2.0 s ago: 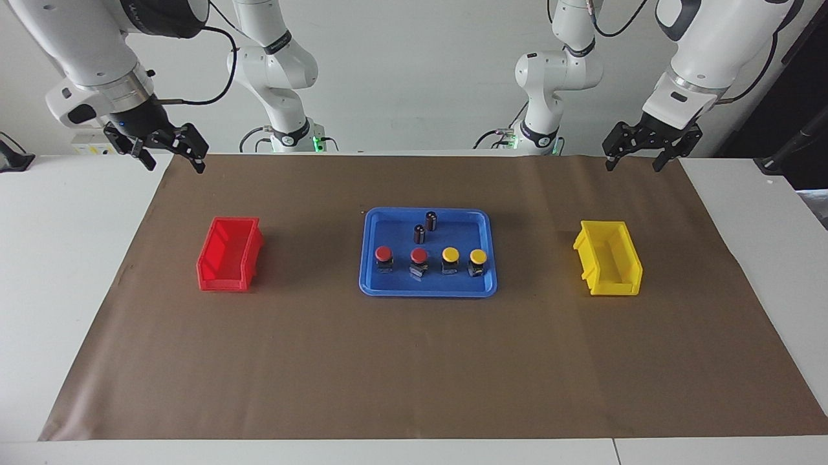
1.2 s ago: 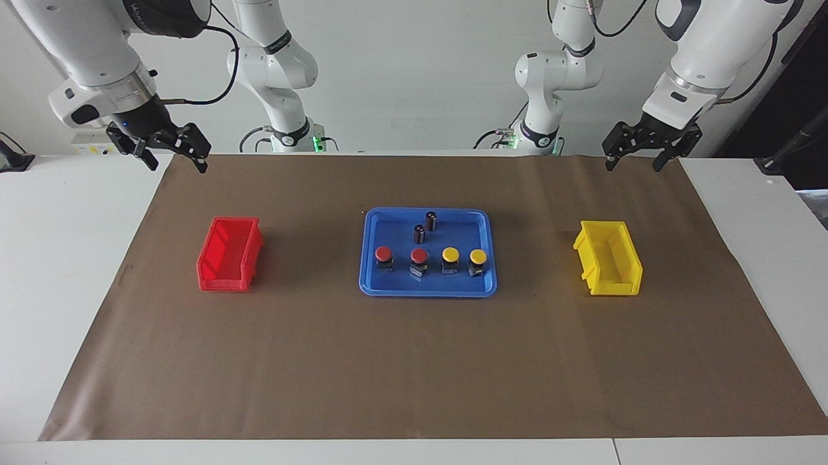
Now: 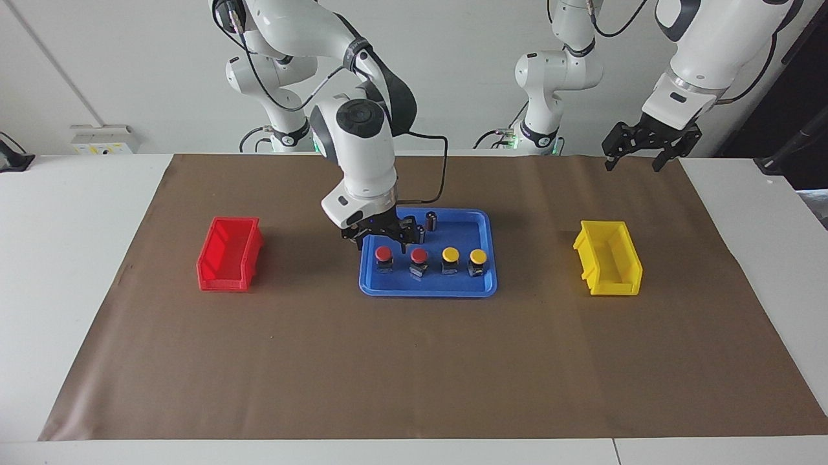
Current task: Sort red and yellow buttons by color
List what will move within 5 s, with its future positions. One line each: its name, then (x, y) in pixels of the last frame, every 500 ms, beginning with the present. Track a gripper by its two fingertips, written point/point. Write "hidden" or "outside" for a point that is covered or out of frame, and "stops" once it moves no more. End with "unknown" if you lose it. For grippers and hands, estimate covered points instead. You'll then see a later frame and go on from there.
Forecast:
red push button: (384, 258) (384, 258) (384, 258) (384, 258) (384, 258) (354, 251) (250, 225) (222, 228) (231, 237) stops
yellow push button: (477, 262) (477, 262) (477, 262) (477, 262) (477, 262) (477, 262) (477, 262) (477, 262) (477, 262) (483, 259) (522, 242)
robot's left gripper: (612, 167)/(655, 167) (611, 168)/(654, 167) (613, 168)/(655, 166) (613, 169)/(655, 168) (612, 170)/(654, 168) (604, 184)/(645, 181) (512, 233)/(548, 228) (474, 255)/(505, 249) (464, 258)/(493, 253) (469, 262)/(484, 259) (510, 238)/(526, 235)
robot's right gripper: (362, 248)/(402, 251) (365, 252)/(397, 255) (367, 250)/(395, 252) (370, 253)/(398, 254) (372, 257)/(395, 258) (345, 248)/(362, 249) (228, 222)/(247, 220) (209, 226)/(227, 224) (221, 237)/(238, 235) stops

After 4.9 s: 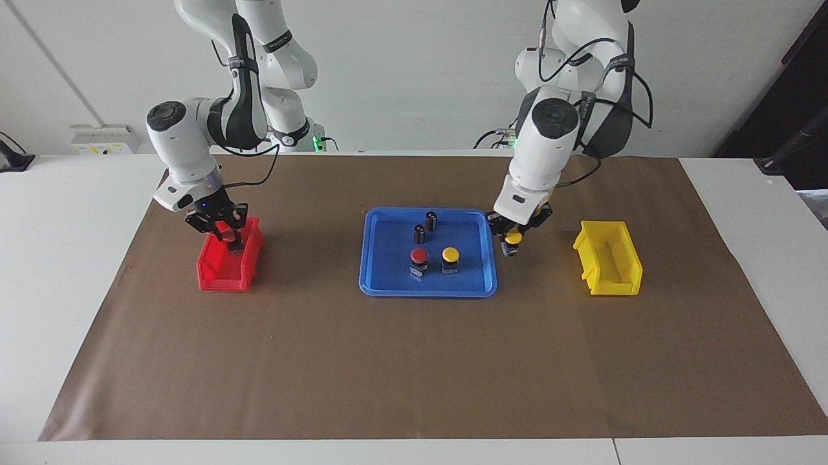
red push button: (419, 262) (419, 262) (419, 262) (419, 262) (419, 262) (419, 262) (419, 262) (378, 257) (240, 234) (218, 243) (221, 253)
yellow push button: (511, 243) (614, 238) (612, 238) (605, 244) stops
robot's left gripper: (499, 241)/(514, 237) (612, 230)/(628, 230) (607, 232)/(623, 232) (598, 241)/(613, 240) (596, 243)/(615, 242) (603, 234)/(631, 234) (636, 172)/(680, 173) (616, 191)/(660, 192) (471, 249)/(507, 244) (435, 262)/(469, 256) (442, 262)/(467, 258)
robot's right gripper: (222, 240)/(238, 238) (208, 234)/(234, 230) (291, 236)/(325, 235) (385, 250)/(418, 252) (402, 258)/(433, 259) (404, 261)/(433, 262) (411, 260)/(429, 261) (376, 256)/(394, 257) (220, 229)/(239, 226) (202, 244)/(220, 241) (212, 253)/(229, 249)

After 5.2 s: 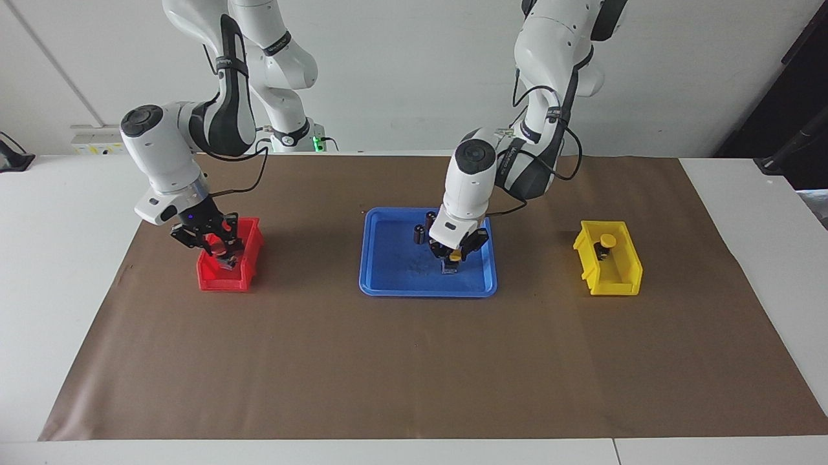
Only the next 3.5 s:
yellow push button: (452, 260) (496, 255) (581, 253) (620, 260) (617, 264) stops
robot's left gripper: (447, 262)/(462, 259) (467, 256)/(483, 253) (604, 249)/(621, 246) (622, 259)/(638, 256) (618, 265)/(633, 263) (610, 269)/(624, 267) (608, 269)/(626, 267) (615, 264)/(640, 261)
robot's right gripper: (212, 254)/(230, 251) (214, 262)/(232, 259) (192, 247)/(231, 239) (167, 179)/(210, 174) (138, 161)/(186, 161) stops

